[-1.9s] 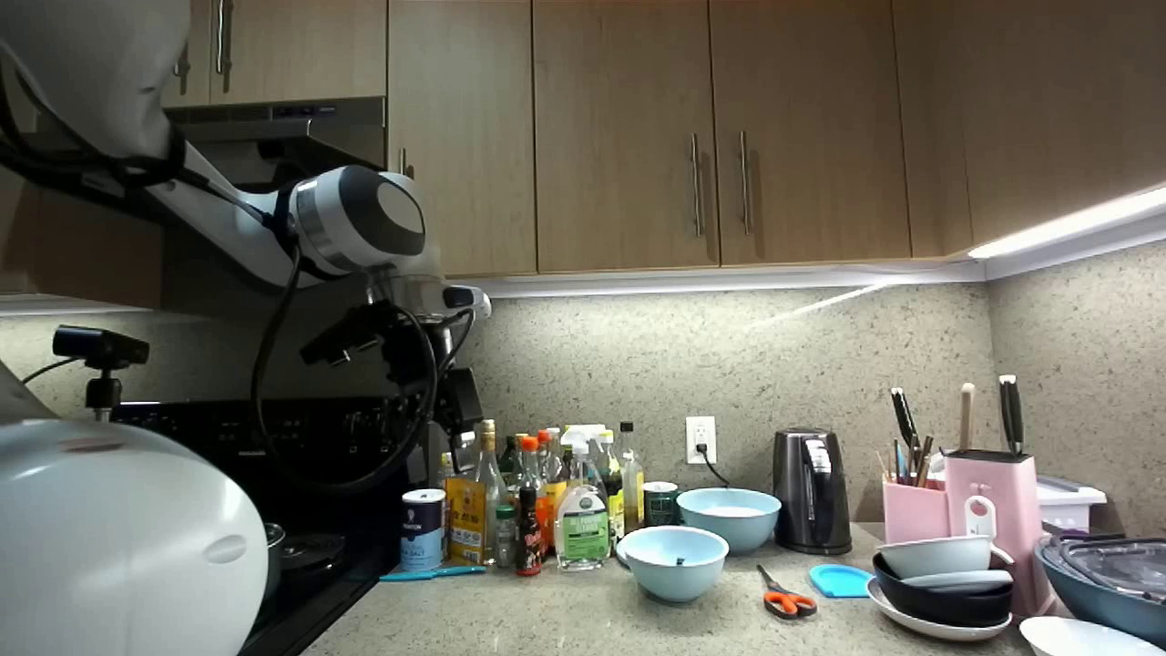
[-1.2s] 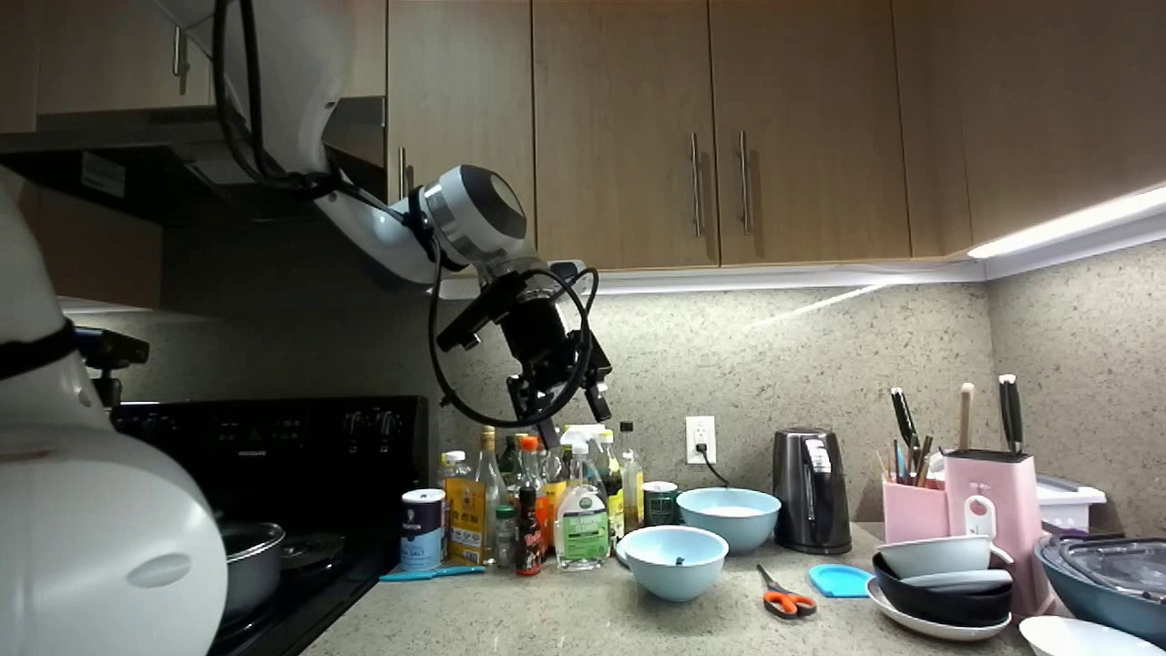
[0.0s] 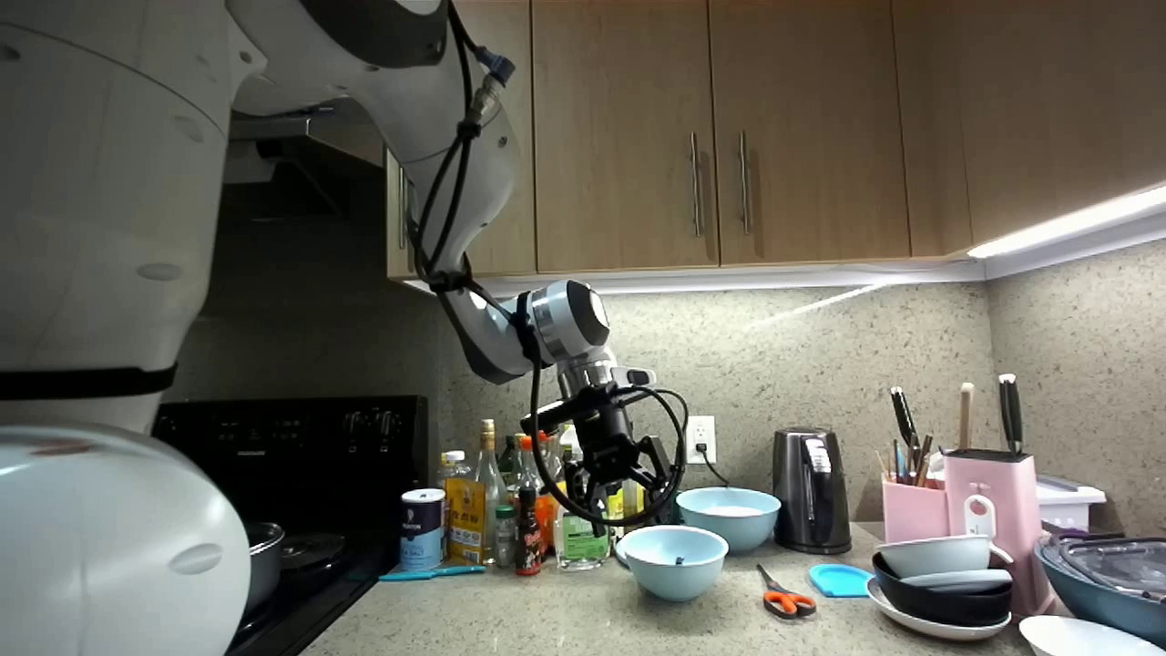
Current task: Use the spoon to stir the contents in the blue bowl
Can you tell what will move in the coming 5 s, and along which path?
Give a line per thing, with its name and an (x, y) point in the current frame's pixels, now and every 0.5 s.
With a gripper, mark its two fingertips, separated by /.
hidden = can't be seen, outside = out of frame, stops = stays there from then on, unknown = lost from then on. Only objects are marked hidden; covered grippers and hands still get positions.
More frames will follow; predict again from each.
gripper: (660, 523)/(604, 536) (660, 518)/(604, 531) (708, 533)/(652, 552) (698, 531)/(641, 548) (690, 528)/(635, 542) (695, 535)/(641, 548) (708, 543)/(663, 556) (705, 549)/(654, 558) (702, 546)/(647, 556) (698, 568)/(657, 575) (686, 574)/(673, 576)

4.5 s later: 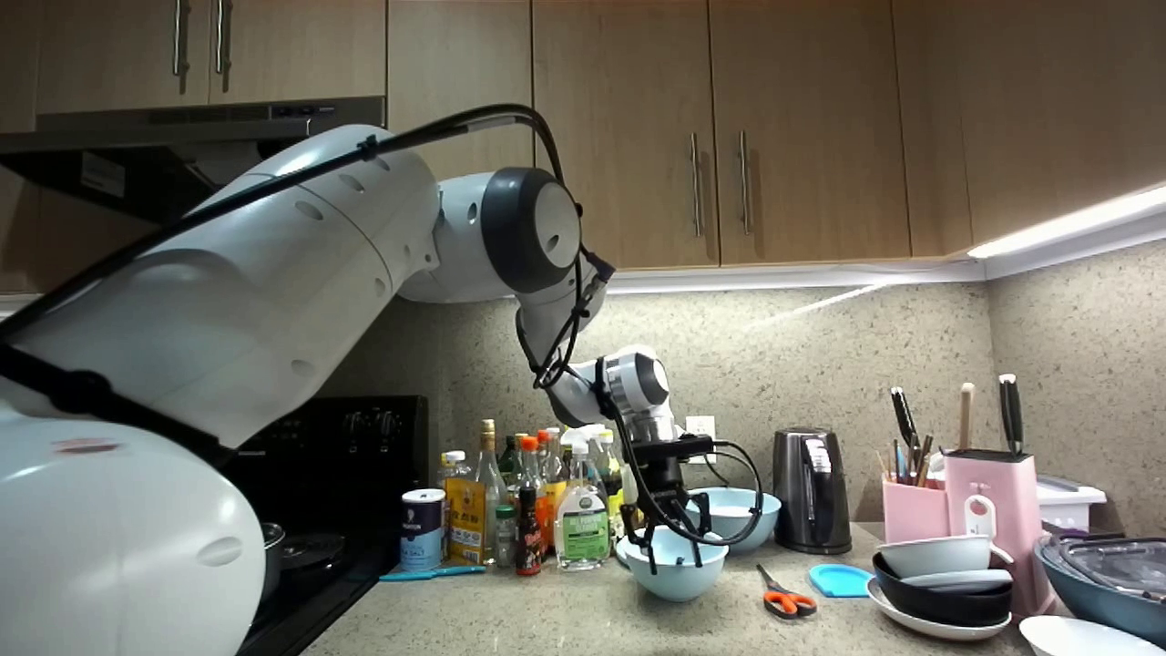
metal spoon: (678, 567) (678, 567) (676, 564) (670, 559) (672, 557) (684, 547) (678, 540) (659, 541) (662, 541) (676, 540) (672, 536)
gripper: (699, 567)/(656, 574) (687, 574)/(672, 576) (686, 571)/(676, 572) (674, 549)/(664, 551) (674, 550)/(665, 552) (698, 531)/(690, 535) (683, 507)/(676, 513) (655, 517)/(648, 522) (675, 525)/(666, 529) (694, 526)/(685, 529) (687, 506)/(680, 511)

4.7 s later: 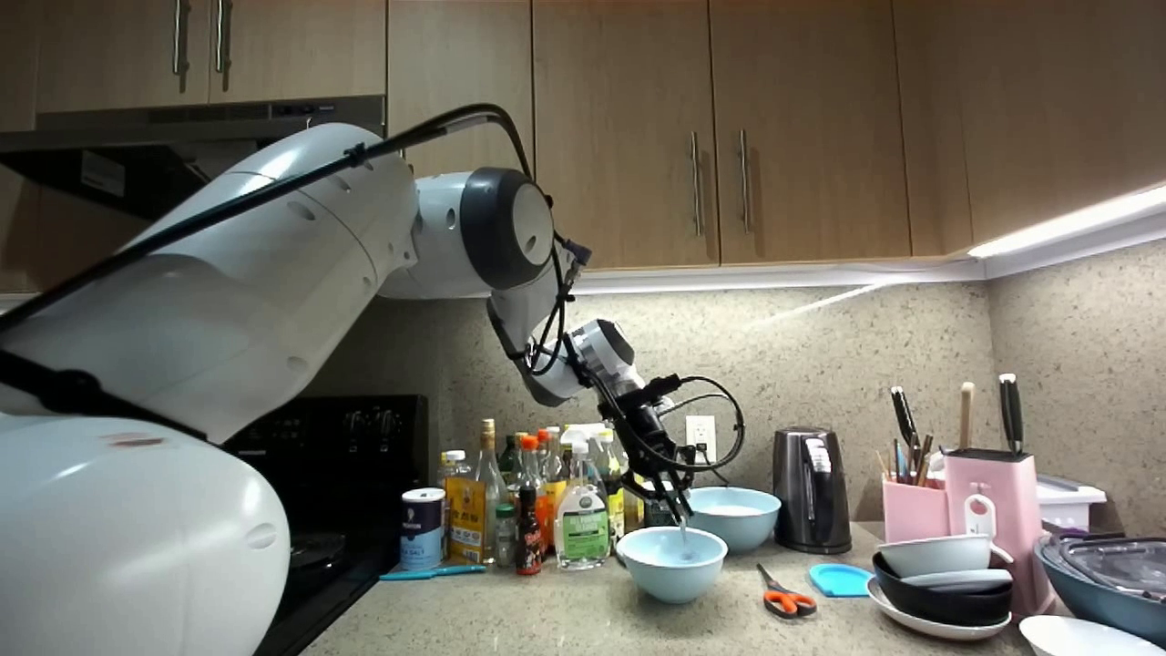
metal spoon: (683, 539) (662, 534) (641, 528) (666, 540) (701, 546) (696, 532) (677, 533) (661, 534) (686, 535) (720, 541) (692, 536)
gripper: (691, 519)/(683, 523) (684, 497)/(677, 502) (656, 502)/(649, 506) (673, 509)/(665, 514) (714, 524)/(707, 529) (713, 509)/(707, 515) (689, 507)/(683, 512) (672, 502)/(667, 507) (698, 503)/(691, 508) (737, 513)/(731, 519) (709, 500)/(704, 506)

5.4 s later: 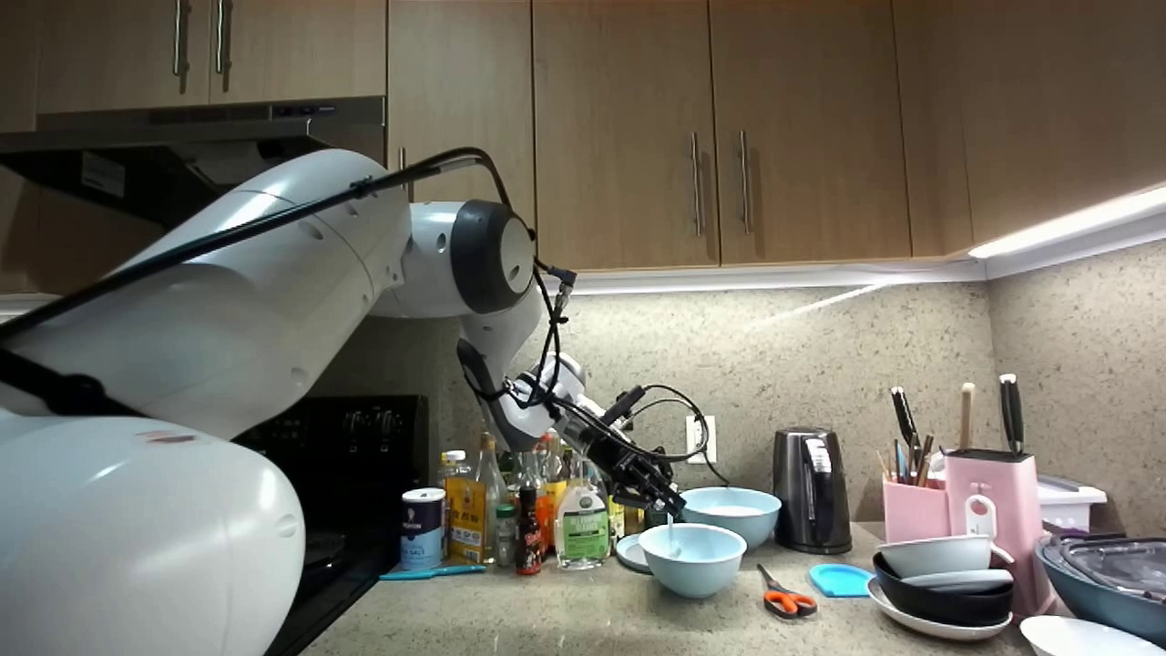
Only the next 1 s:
metal spoon: (670, 532) (690, 544) (689, 565)
gripper: (684, 507)/(679, 513) (701, 516)/(695, 522) (723, 516)/(694, 534)

